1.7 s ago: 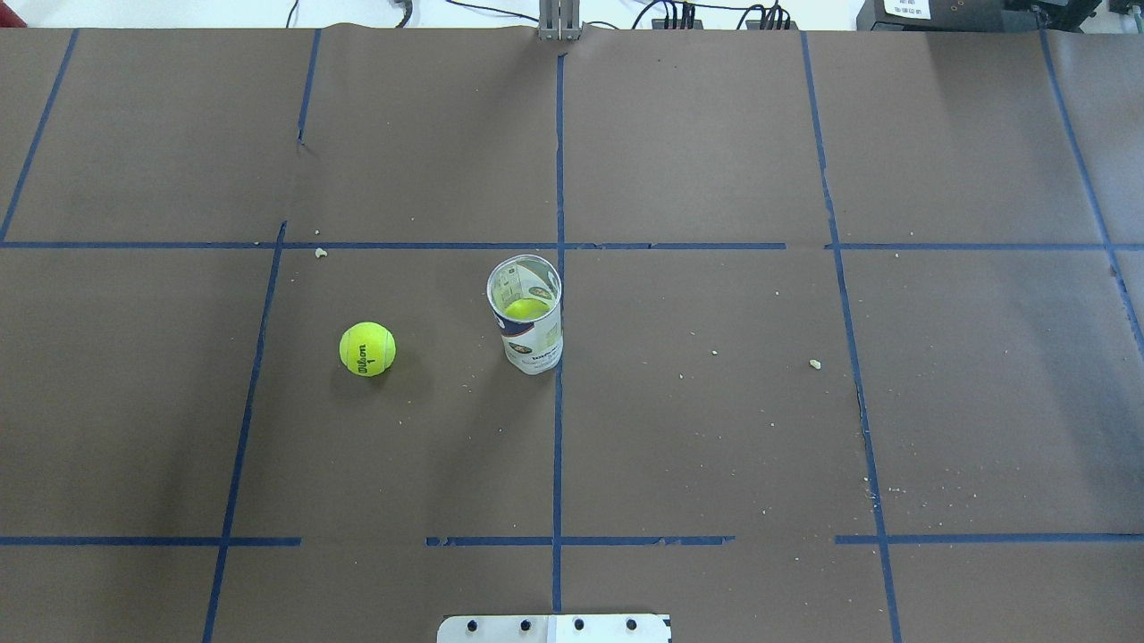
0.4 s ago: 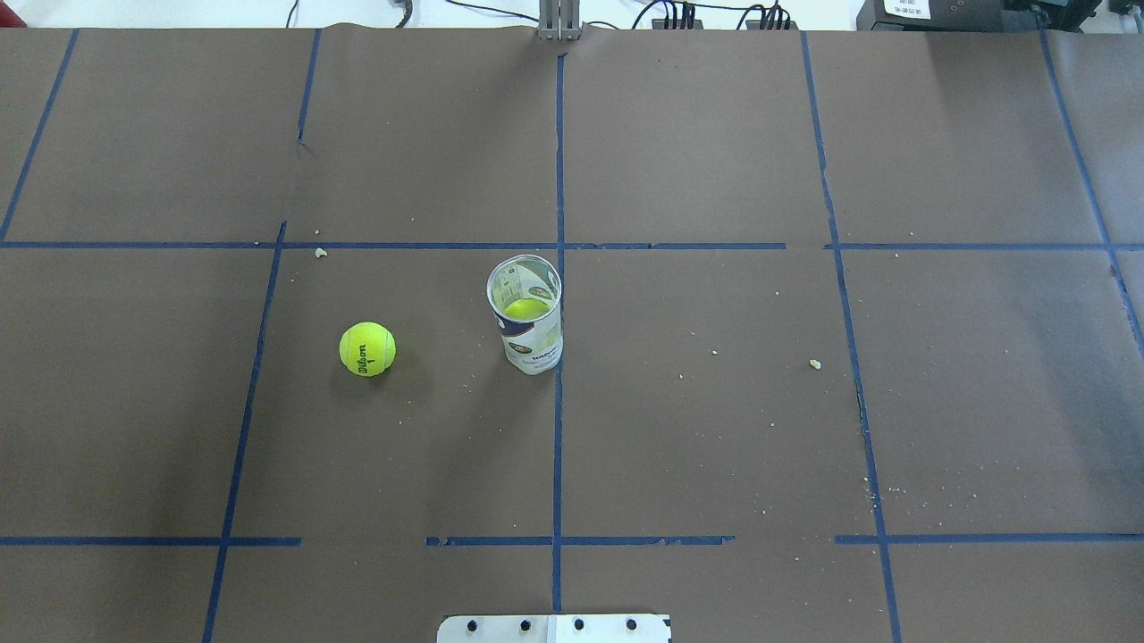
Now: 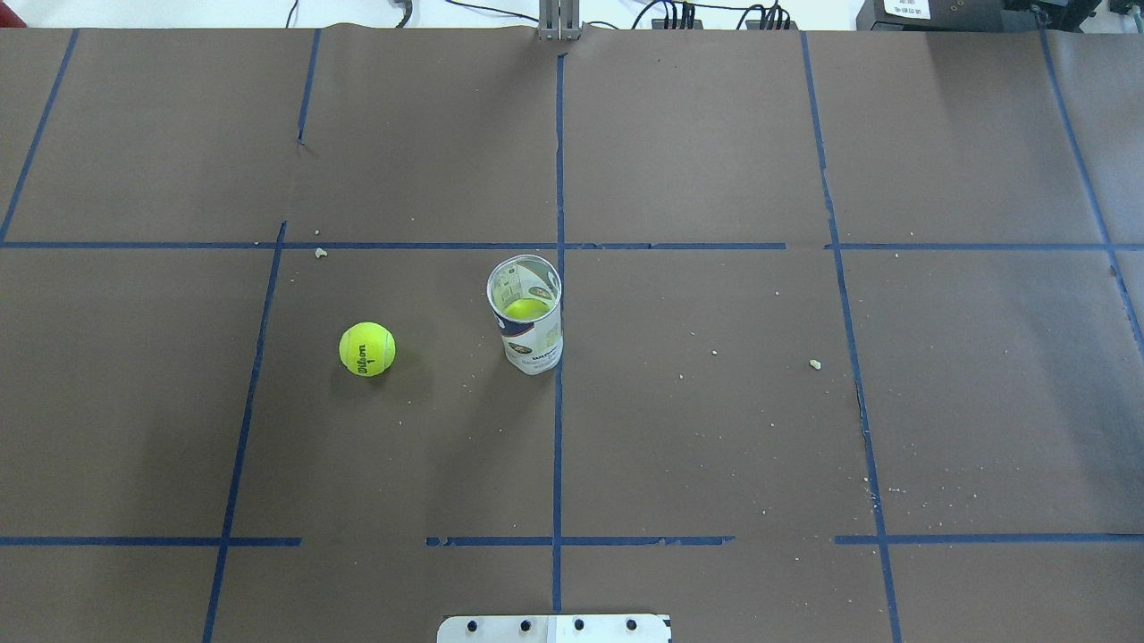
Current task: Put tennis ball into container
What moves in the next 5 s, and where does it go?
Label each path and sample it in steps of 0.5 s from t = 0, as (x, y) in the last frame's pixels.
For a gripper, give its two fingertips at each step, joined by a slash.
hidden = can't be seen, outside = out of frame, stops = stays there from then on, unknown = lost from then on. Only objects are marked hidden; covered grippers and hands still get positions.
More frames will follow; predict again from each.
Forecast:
yellow tennis ball: (366, 348) (366, 348) (366, 348) (366, 348) (366, 348) (366, 348) (366, 348) (365, 340) (365, 317) (417, 268) (508, 248)
black robot gripper: outside (193, 221)/(113, 230) (285, 258)/(204, 273) (380, 299)/(298, 320) (402, 329)/(324, 347) (400, 336)/(332, 351) (397, 343)/(340, 355) (395, 335)/(338, 347) (394, 311)/(335, 324) (446, 256)/(386, 280) (534, 227)/(480, 268)

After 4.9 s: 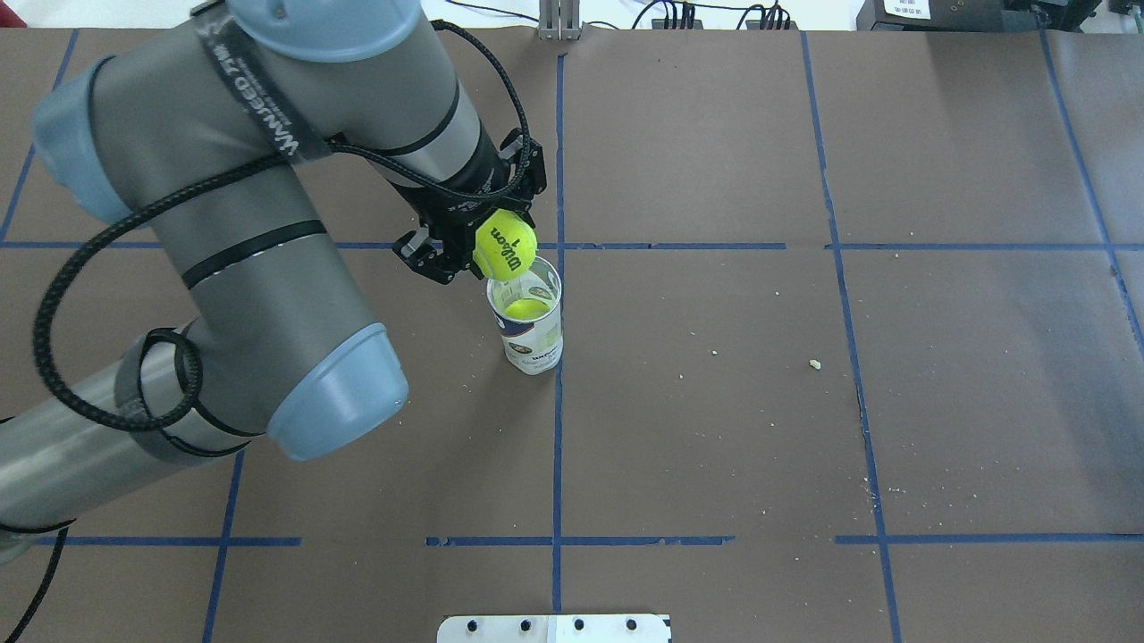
yellow tennis ball: (504, 245) (517, 255) (529, 266) (528, 271) (524, 295) stops
black robot gripper: (531, 223)/(475, 264) (542, 235)/(490, 276) (552, 246)/(504, 288) (553, 247)/(502, 292) (558, 241)/(484, 302) (532, 238)/(456, 297) (390, 213)/(293, 239) (144, 213)/(105, 231) outside outside outside

